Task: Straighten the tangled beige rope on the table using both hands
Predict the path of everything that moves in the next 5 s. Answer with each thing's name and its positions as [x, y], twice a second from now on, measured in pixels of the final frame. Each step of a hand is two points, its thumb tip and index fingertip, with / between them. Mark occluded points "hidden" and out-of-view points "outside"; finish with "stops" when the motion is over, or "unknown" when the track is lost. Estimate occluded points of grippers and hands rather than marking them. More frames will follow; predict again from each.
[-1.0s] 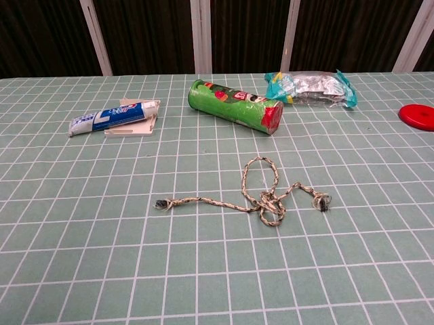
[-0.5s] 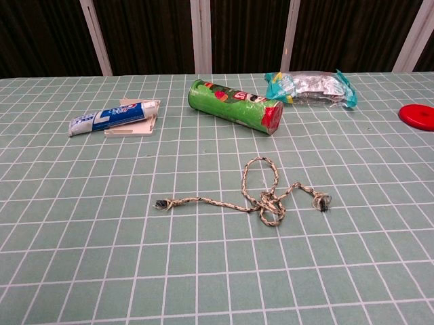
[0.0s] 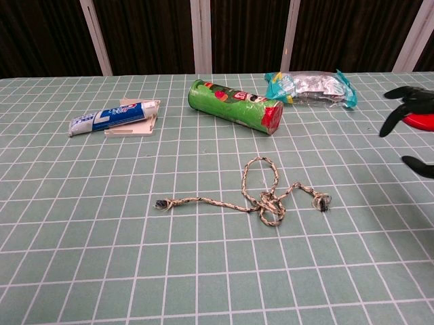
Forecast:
right robot hand: [403, 158]/[382, 135] [344, 181]/[332, 164] [325, 196]/[315, 181] [319, 197]/[311, 184] [309, 195]/[301, 183] [311, 195]/[303, 183] [314, 194]/[307, 181] [317, 188]/[310, 175] [324, 191]/[318, 179] [327, 192]/[325, 187] [325, 180]/[324, 175]

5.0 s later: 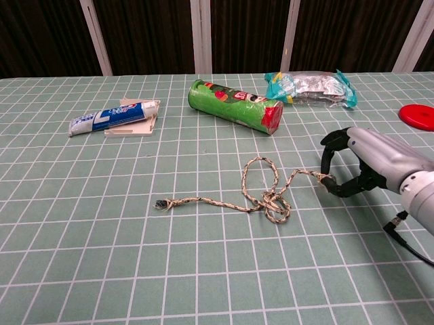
beige rope: [260, 194] [262, 193] [265, 193] [266, 192] [267, 193] [263, 184] [242, 182] [220, 179] [217, 174] [217, 193] [217, 193]
left robot hand: outside [62, 178]/[85, 139] [156, 201]/[166, 181] [173, 210]/[179, 196] [172, 206]/[175, 201] [119, 176]/[123, 172] outside outside outside outside outside
right robot hand: [325, 180]/[324, 175] [336, 172]/[334, 167] [347, 166]/[346, 161] [351, 163]/[350, 158] [352, 165]/[350, 160] [392, 150]/[390, 145] outside outside outside outside outside

